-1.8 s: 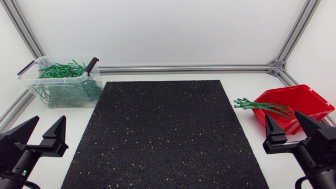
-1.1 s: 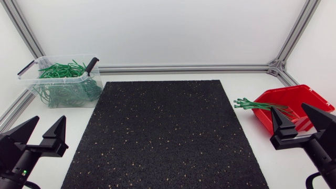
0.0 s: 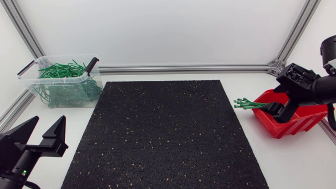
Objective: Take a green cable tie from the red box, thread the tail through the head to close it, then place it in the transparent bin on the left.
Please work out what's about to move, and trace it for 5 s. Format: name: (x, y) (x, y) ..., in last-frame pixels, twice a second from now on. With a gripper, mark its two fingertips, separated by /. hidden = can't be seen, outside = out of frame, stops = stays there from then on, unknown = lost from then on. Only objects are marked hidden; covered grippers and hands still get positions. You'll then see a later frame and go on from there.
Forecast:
green cable tie: (262, 108) (262, 108) (263, 110) (263, 110) (264, 109) (264, 109) (264, 109) (264, 110) (264, 112) (266, 116) (268, 120)
robot's right gripper: (258, 110)/(273, 91) (255, 124)/(259, 103) (249, 122)/(251, 107) (250, 122)/(251, 109) (252, 119)/(253, 106) (252, 119)/(252, 113) (254, 113)/(255, 105) (250, 115)/(250, 106) (250, 114)/(250, 110) (260, 113)/(260, 113) (262, 125)/(263, 118)

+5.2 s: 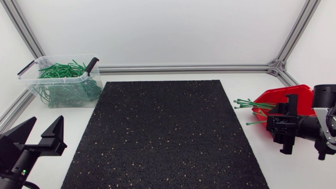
green cable tie: (269, 122) (269, 122) (269, 122) (269, 122) (271, 122) (276, 119) (283, 113) (273, 128) (233, 145) (206, 138) (188, 133)
robot's left gripper: (37, 118)/(66, 117) (37, 118)/(65, 117) (37, 118)/(65, 117) (37, 118)/(65, 117) (37, 118)/(65, 117) (37, 118)/(65, 117) (37, 118)/(66, 117) (38, 118)/(66, 117) (45, 120)/(73, 119) (62, 109)/(85, 109) (79, 94)/(98, 94)
robot's right gripper: (266, 128)/(267, 114) (264, 135)/(265, 117) (255, 135)/(255, 121) (255, 128)/(255, 118) (257, 123)/(257, 121) (265, 120)/(265, 120) (273, 99)/(273, 99) (248, 110)/(248, 110) (207, 123)/(207, 123) (188, 112)/(188, 112) (172, 99)/(172, 99)

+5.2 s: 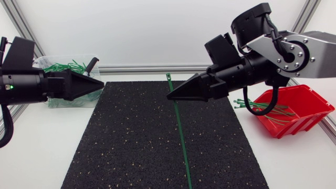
green cable tie: (181, 131) (174, 133) (169, 132) (168, 131) (167, 132) (167, 132) (167, 132) (162, 132) (151, 133) (140, 133) (137, 133)
robot's left gripper: (89, 87)/(106, 86) (127, 74)/(137, 77) (151, 81)/(161, 88) (161, 84)/(168, 88) (162, 84)/(165, 85) (163, 86)/(165, 87) (164, 83)/(165, 84) (164, 86)/(164, 86) (160, 86)/(160, 86) (147, 85)/(147, 85) (144, 85)/(144, 85)
robot's right gripper: (165, 98)/(165, 98) (160, 102)/(160, 102) (156, 96)/(156, 96) (156, 96)/(156, 96) (156, 97)/(156, 97) (155, 99)/(155, 99) (155, 97)/(155, 97) (153, 99)/(153, 99) (153, 102)/(154, 100) (171, 109)/(175, 95) (179, 125)/(185, 99)

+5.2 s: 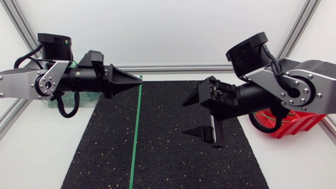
green cable tie: (136, 133) (134, 133) (133, 134) (133, 134) (134, 134) (135, 134) (136, 133) (139, 132) (144, 121) (145, 122) (147, 130)
robot's left gripper: (143, 83)/(143, 83) (140, 81)/(140, 81) (141, 83)/(141, 83) (142, 84)/(142, 84) (143, 86)/(143, 86) (144, 86)/(144, 86) (146, 85)/(146, 85) (145, 85)/(145, 85) (145, 84)/(145, 84) (148, 82)/(148, 82) (150, 87)/(150, 87)
robot's right gripper: (181, 134)/(182, 105) (171, 116)/(167, 83) (152, 151)/(136, 126) (138, 179)/(118, 163) (131, 188)/(117, 179) (128, 188)/(119, 183) (125, 186)/(121, 183) (127, 177)/(126, 177) (132, 146)/(132, 146) (136, 149)/(136, 149) (139, 147)/(139, 147)

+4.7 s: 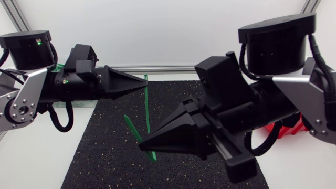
green cable tie: (143, 126) (150, 133) (152, 127) (151, 127) (154, 125) (152, 127) (153, 129) (153, 129) (155, 129) (156, 125) (153, 119)
robot's left gripper: (148, 85)/(148, 85) (148, 88)/(148, 88) (152, 95)/(152, 95) (150, 92)/(150, 92) (149, 91)/(149, 91) (147, 89)/(147, 89) (147, 92)/(147, 92) (149, 95)/(149, 95) (152, 101)/(152, 101) (150, 102)/(150, 102) (146, 98)/(146, 98)
robot's right gripper: (137, 147)/(137, 147) (141, 144)/(141, 144) (139, 104)/(139, 104) (137, 98)/(137, 98) (141, 100)/(141, 100) (141, 103)/(141, 103) (142, 105)/(142, 105) (142, 103)/(142, 103) (142, 97)/(142, 97) (144, 75)/(149, 95) (154, 60)/(158, 86)

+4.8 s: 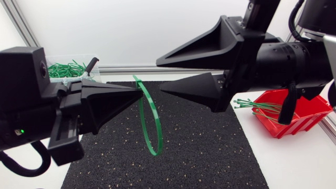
green cable tie: (149, 115) (159, 125) (160, 131) (163, 134) (165, 135) (165, 136) (165, 136) (166, 138) (161, 131) (125, 91) (93, 81)
robot's left gripper: (143, 94)/(143, 94) (153, 106)/(153, 106) (155, 114)/(155, 114) (158, 117)/(158, 117) (160, 119)/(160, 119) (160, 119)/(160, 119) (160, 118)/(160, 118) (160, 120)/(160, 120) (169, 134)/(169, 134) (110, 78)/(110, 78) (42, 32)/(42, 32)
robot's right gripper: (153, 60)/(157, 87) (150, 76)/(155, 95) (150, 88)/(152, 97) (150, 93)/(151, 95) (152, 94)/(154, 99) (152, 98)/(153, 103) (153, 99)/(155, 105) (149, 105)/(149, 107) (146, 104)/(146, 104) (155, 90)/(168, 97) (169, 93)/(188, 94)

